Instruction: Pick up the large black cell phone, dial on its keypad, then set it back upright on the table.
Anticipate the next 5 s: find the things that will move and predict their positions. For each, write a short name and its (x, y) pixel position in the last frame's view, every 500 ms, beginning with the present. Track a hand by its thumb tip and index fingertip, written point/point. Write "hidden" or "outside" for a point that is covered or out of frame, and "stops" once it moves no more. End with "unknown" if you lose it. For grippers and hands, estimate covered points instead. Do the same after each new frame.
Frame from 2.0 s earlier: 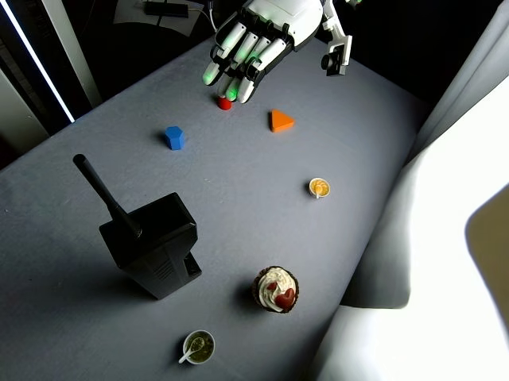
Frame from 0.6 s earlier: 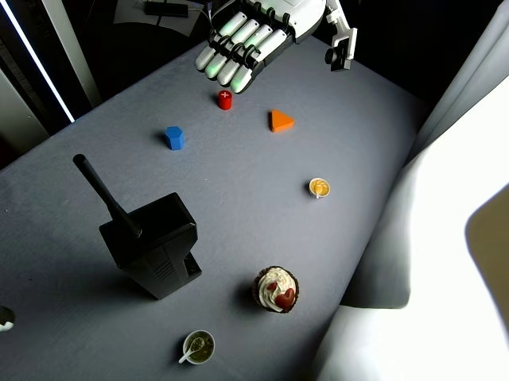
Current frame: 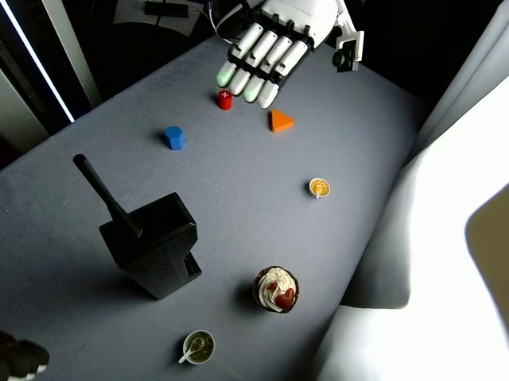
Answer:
large black cell phone: (151, 243) (151, 243) (151, 243) (151, 243) (150, 241) (150, 242) (153, 241) (154, 235) (150, 210) (136, 194) (142, 183)
left robot hand: (0, 222)/(46, 355) (24, 208)/(92, 348) (47, 194)/(139, 340) (84, 189)/(165, 323) (113, 191)/(179, 309) (128, 197)/(191, 307) (144, 199)/(208, 286) (150, 191)/(202, 239) (143, 168)/(197, 203) (113, 154)/(187, 180) (119, 143)/(208, 162)
right robot hand: (243, 48)/(220, 85) (244, 42)/(225, 80) (245, 36)/(229, 76) (245, 32)/(227, 71) (242, 31)/(223, 70) (242, 31)/(222, 70) (243, 31)/(223, 69) (241, 32)/(221, 70) (232, 33)/(211, 67) (223, 33)/(203, 61) (232, 54)/(204, 80)

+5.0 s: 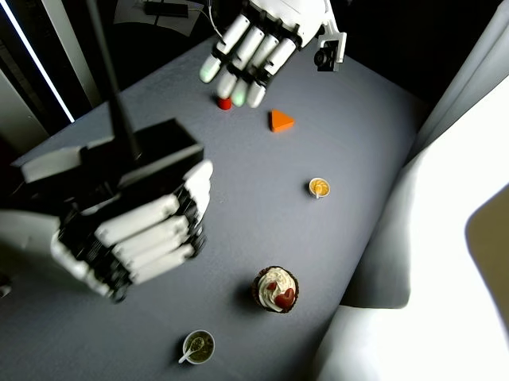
large black cell phone: (142, 183) (172, 146) (184, 129) (187, 121) (190, 119) (192, 122) (193, 128) (191, 137) (190, 147) (183, 170) (163, 187)
left robot hand: (119, 143)/(208, 162) (143, 106)/(228, 118) (155, 86)/(239, 95) (156, 77)/(240, 85) (157, 75)/(242, 82) (159, 77)/(245, 84) (160, 83)/(247, 90) (157, 93)/(246, 101) (155, 104)/(245, 112) (163, 126)/(239, 145) (143, 144)/(218, 164)
right robot hand: (232, 54)/(204, 80) (237, 75)/(204, 94) (243, 87)/(216, 99) (253, 94)/(234, 113) (268, 98)/(254, 126) (286, 100)/(277, 138) (289, 98)/(282, 141) (271, 91)/(260, 127) (253, 84)/(238, 114) (271, 29)/(303, 29) (276, 11)/(317, 0)

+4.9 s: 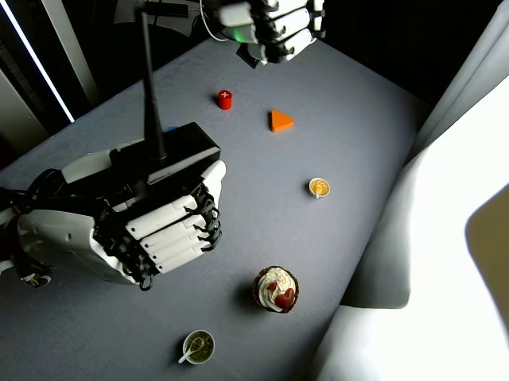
large black cell phone: (166, 184) (149, 196) (138, 208) (132, 221) (131, 221) (125, 224) (123, 225) stops
left robot hand: (147, 142)/(222, 162) (126, 152)/(202, 174) (123, 164)/(188, 190) (133, 175)/(178, 207) (134, 176)/(175, 207) (130, 179)/(167, 214) (129, 180)/(165, 217) (129, 180)/(165, 217) (128, 183)/(169, 231) (99, 173)/(168, 265) (70, 162)/(166, 298)
right robot hand: (271, 8)/(317, 0) (293, 22)/(321, 0) (303, 29)/(325, 0) (304, 31)/(328, 0) (314, 27)/(341, 0) (307, 24)/(331, 0) stops

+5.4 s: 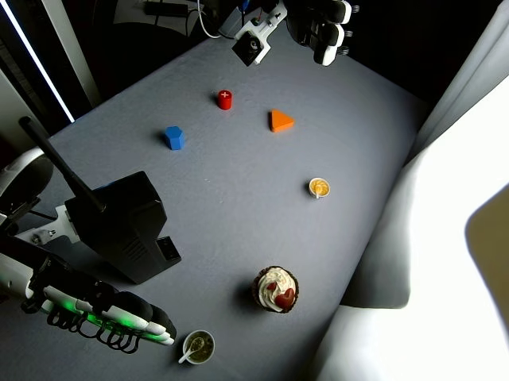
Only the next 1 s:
left robot hand: (46, 154)/(165, 325) (17, 167)/(129, 324) (0, 175)/(107, 324)
right robot hand: (303, 25)/(329, 0) (300, 31)/(326, 0) (297, 35)/(324, 0)

